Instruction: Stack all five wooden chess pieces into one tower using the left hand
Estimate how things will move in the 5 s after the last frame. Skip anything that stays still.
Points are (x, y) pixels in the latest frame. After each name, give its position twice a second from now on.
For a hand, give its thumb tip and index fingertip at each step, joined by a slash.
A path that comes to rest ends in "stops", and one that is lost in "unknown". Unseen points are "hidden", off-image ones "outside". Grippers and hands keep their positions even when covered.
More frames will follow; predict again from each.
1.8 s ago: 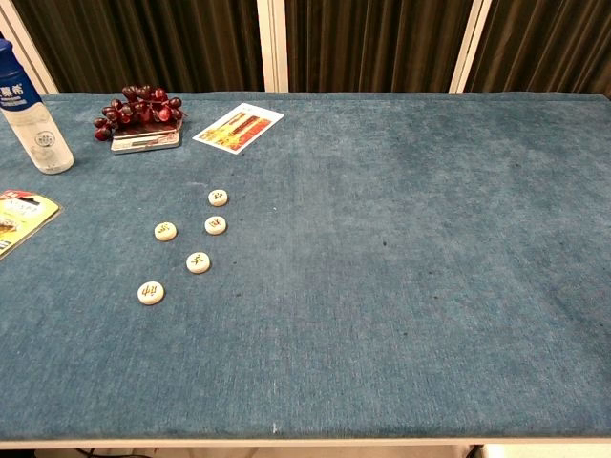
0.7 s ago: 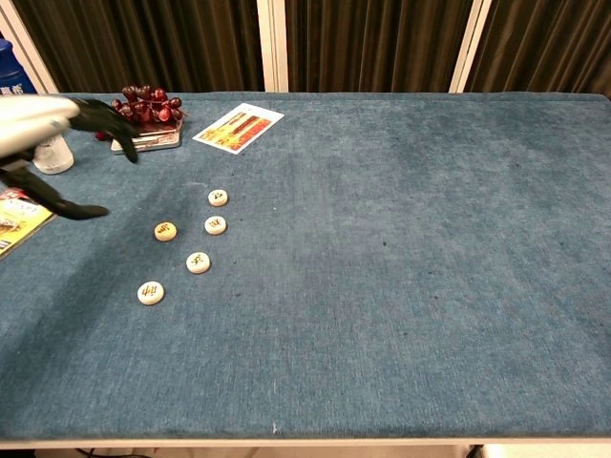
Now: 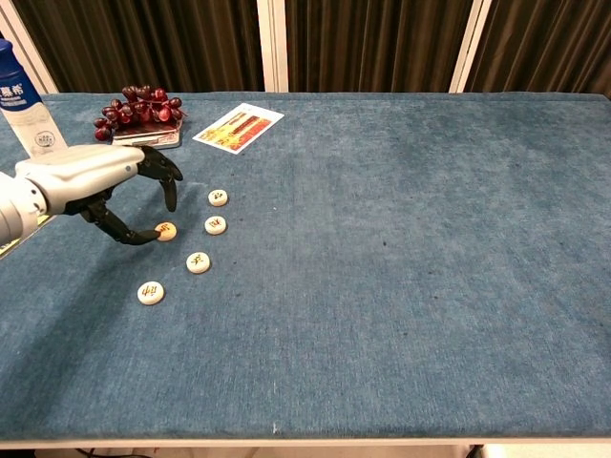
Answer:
wooden chess piece with dark character: (165, 232) (165, 232) (169, 224) (193, 193) (216, 189) stops
left five-fingered robot hand: (158, 234)/(172, 209) (160, 239)/(170, 216) (167, 234)/(173, 214) (192, 201)/(197, 182) (216, 197)/(219, 180) (215, 197)/(218, 180) (214, 197)/(218, 181) (216, 196)/(224, 179) (224, 211)/(239, 184) (220, 229)/(236, 203) (214, 234)/(227, 212)

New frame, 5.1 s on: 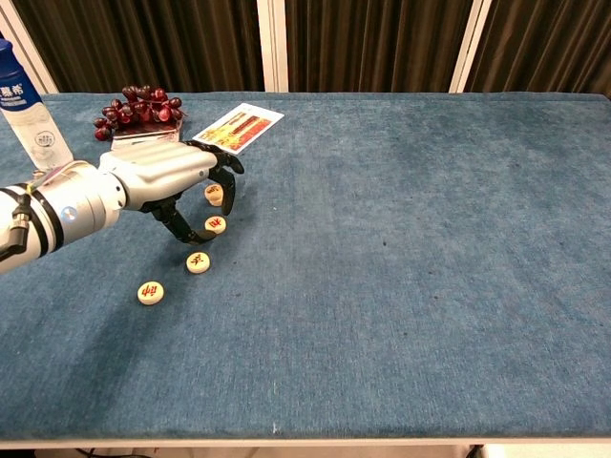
wooden chess piece with red character: (216, 225) (213, 224) (221, 189) (215, 181) (213, 183) stops
left five-fingered robot hand: (213, 235)/(225, 213) (209, 235)/(219, 214) (218, 198)/(226, 180) (213, 190)/(219, 172) (211, 192)/(217, 174) (212, 193)/(219, 176) (211, 195)/(217, 177) (215, 184)/(227, 157) (200, 264)/(224, 223) (196, 271)/(211, 238) (196, 277)/(204, 249)

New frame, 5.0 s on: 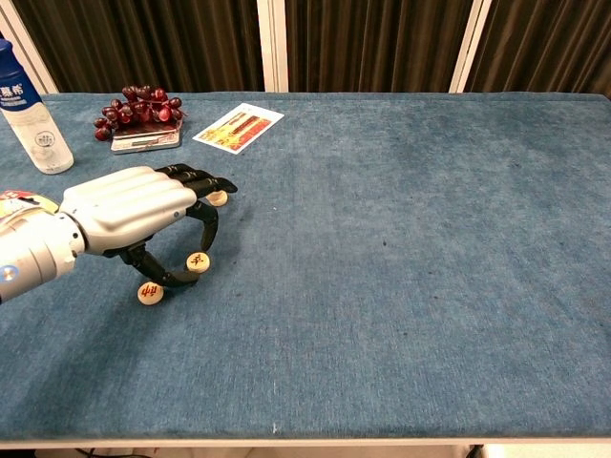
wooden chess piece with dark character: (198, 262) (200, 259) (214, 185) (209, 175) (216, 176) stops
left five-fingered robot hand: (196, 277)/(204, 249) (199, 270)/(203, 248) (214, 195)/(214, 175) (210, 182)/(209, 165) (217, 184)/(216, 167) (217, 185)/(216, 168) (216, 187)/(215, 170) (196, 165)/(198, 146) (105, 222)/(115, 187) (114, 276)/(124, 239) (140, 306)/(149, 272)

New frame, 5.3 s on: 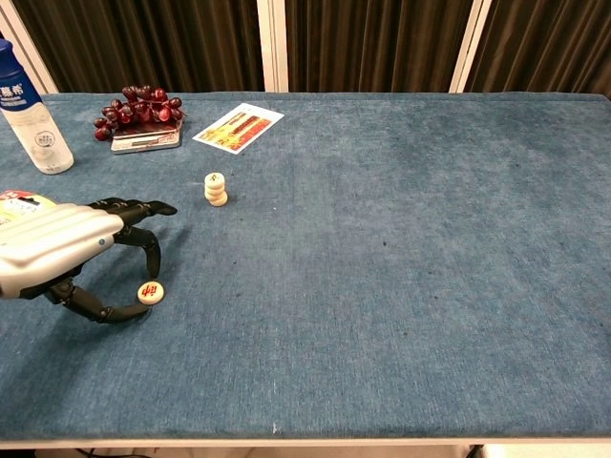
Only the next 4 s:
wooden chess piece with red character: (151, 293) (151, 293) (155, 250) (172, 177) (211, 152) (214, 166) (212, 169) stops
left five-fingered robot hand: (145, 308)/(154, 276) (149, 308)/(155, 280) (154, 262)/(158, 239) (172, 187)/(174, 165) (214, 158)/(212, 141) (218, 171)/(214, 156) (215, 173)/(212, 159) (208, 164)/(207, 148) (200, 148)/(200, 128)

